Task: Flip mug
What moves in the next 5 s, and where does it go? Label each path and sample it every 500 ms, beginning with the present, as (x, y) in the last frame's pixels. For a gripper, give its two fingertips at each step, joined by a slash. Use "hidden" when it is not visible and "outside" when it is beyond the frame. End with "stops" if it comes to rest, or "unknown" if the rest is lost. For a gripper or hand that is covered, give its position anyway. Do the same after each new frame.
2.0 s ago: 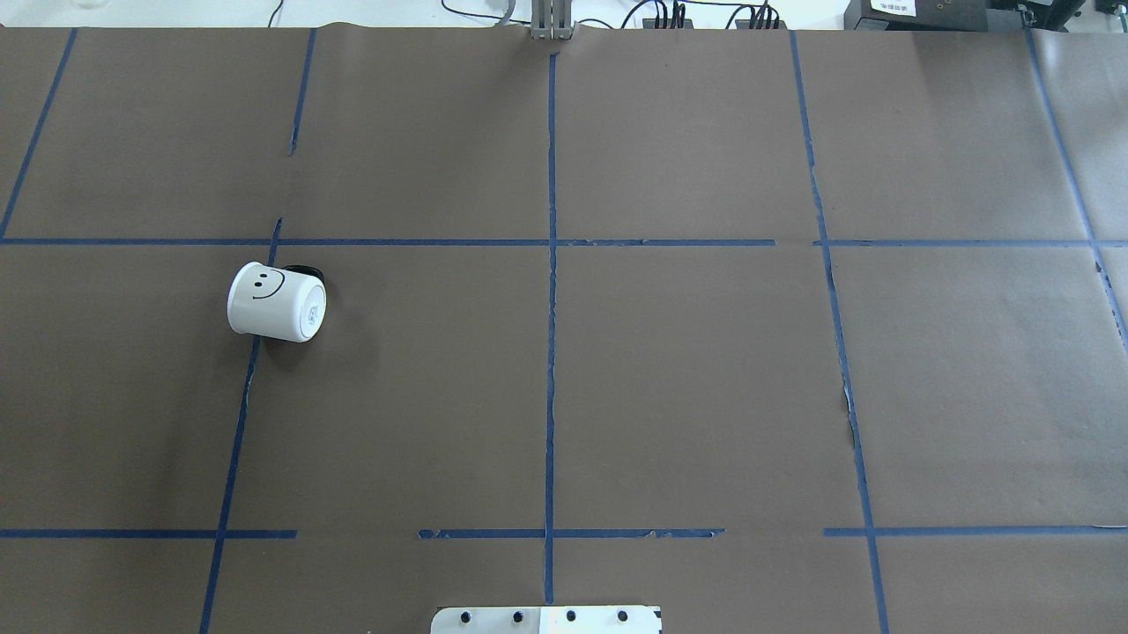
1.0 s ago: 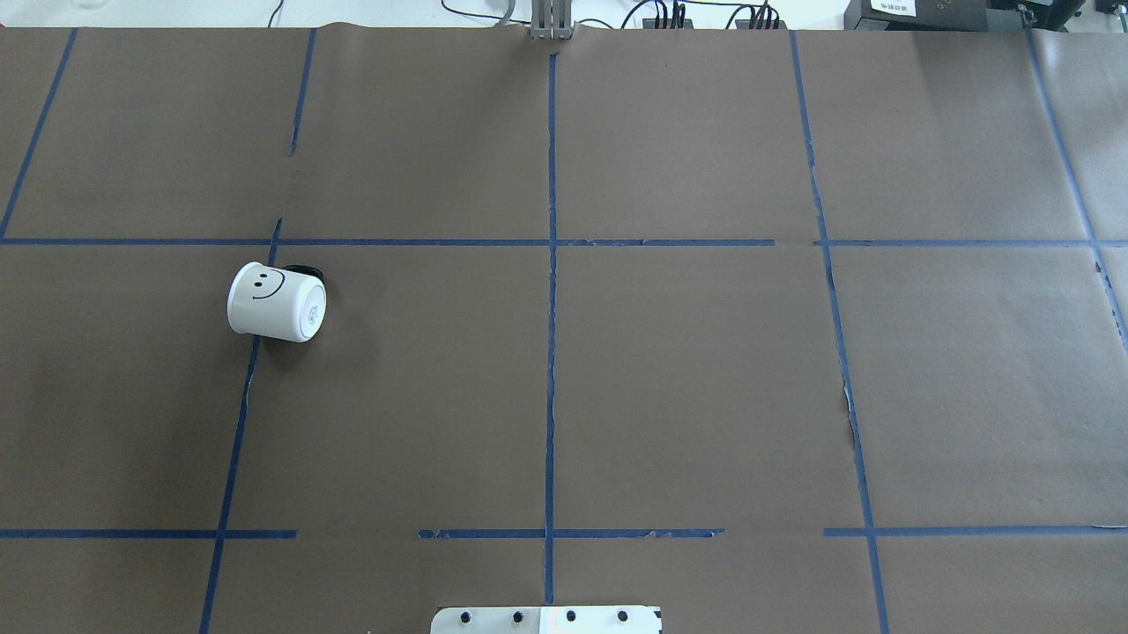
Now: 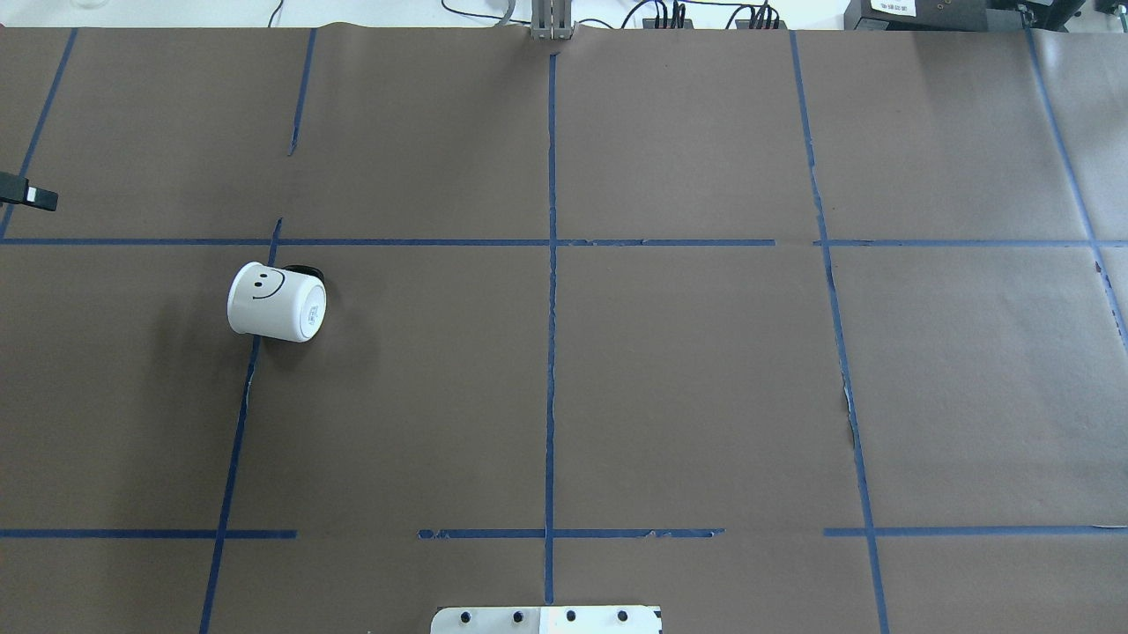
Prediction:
robot's left gripper: (2, 197)/(51, 202) (53, 202)/(96, 203) (108, 221)/(146, 212) (128, 237)/(158, 219) (178, 249)/(200, 226) (219, 277)/(243, 260) (231, 292)/(259, 283) (241, 286)/(269, 278) (251, 282)/(277, 274) (259, 285)/(281, 278) (264, 288)/(283, 282)

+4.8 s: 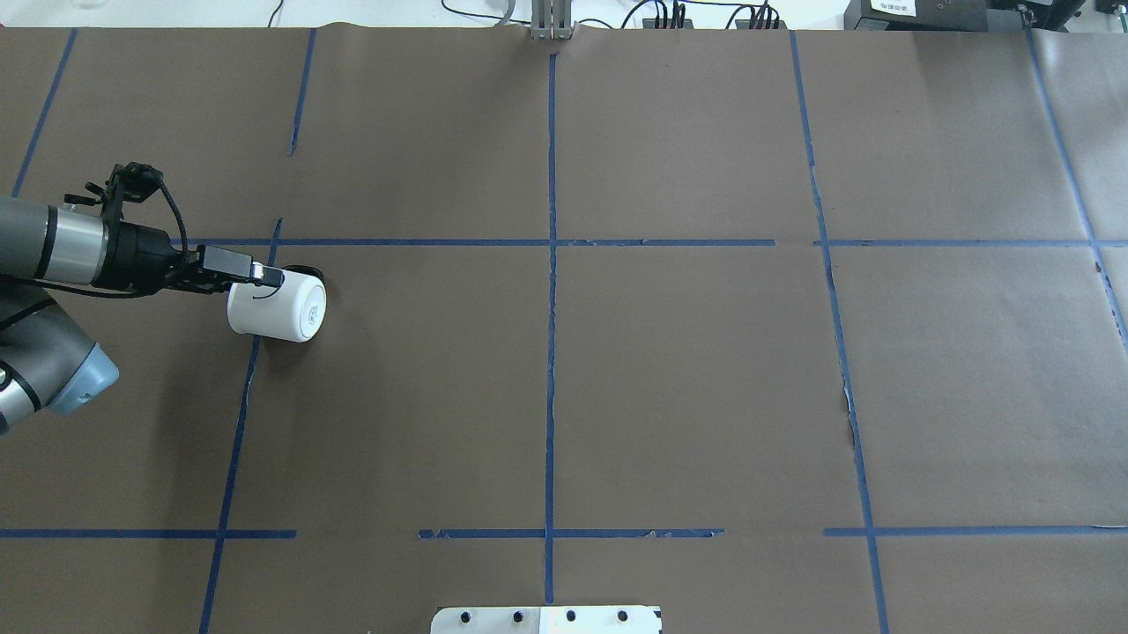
white smiley mug: (277, 303) (280, 301) (281, 304) (283, 308) (296, 303) (337, 282) (397, 260) (461, 254) (529, 262) (544, 277) (552, 293)
robot's left gripper: (261, 287)/(282, 280) (268, 288)/(284, 283) (278, 285)/(286, 282) (286, 289)/(288, 288) (304, 289)/(307, 287) (348, 257)/(351, 255) (415, 230)/(418, 228) (493, 216)/(498, 215) (564, 238)/(570, 238) (588, 273)/(593, 273) (579, 292)/(583, 292)

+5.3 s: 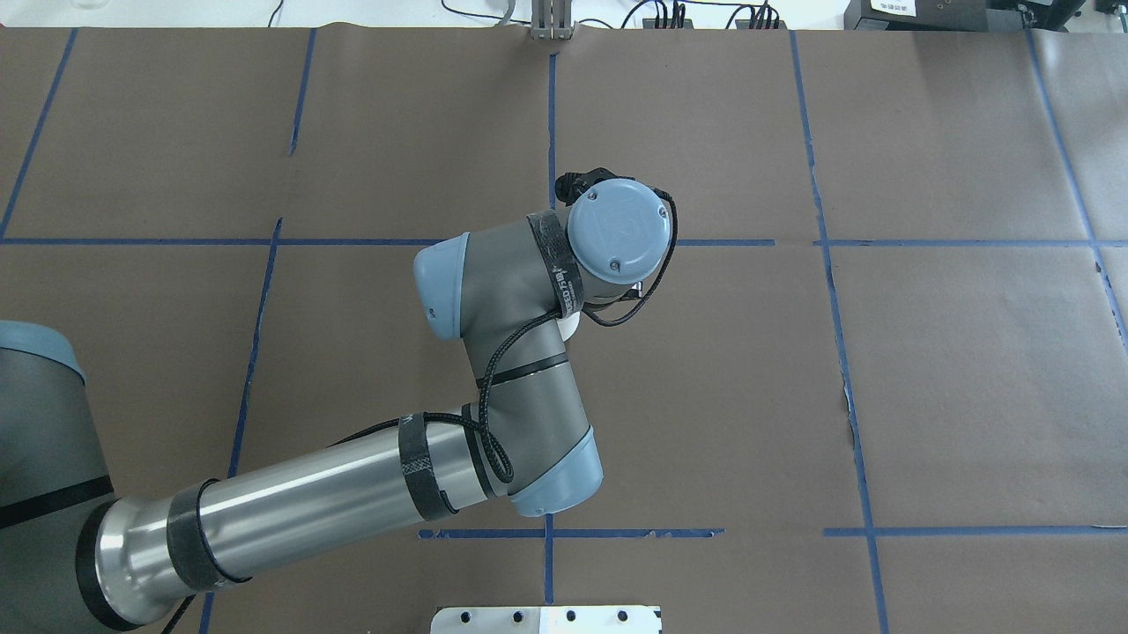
robot's left gripper: (576, 295)/(581, 295) (582, 305)/(587, 305) (579, 308)/(587, 309) (565, 307)/(602, 310) (557, 299)/(625, 304) (547, 273)/(620, 276) (463, 231)/(538, 247) (357, 197)/(430, 218) (226, 173)/(297, 189) (47, 159)/(118, 179) outside

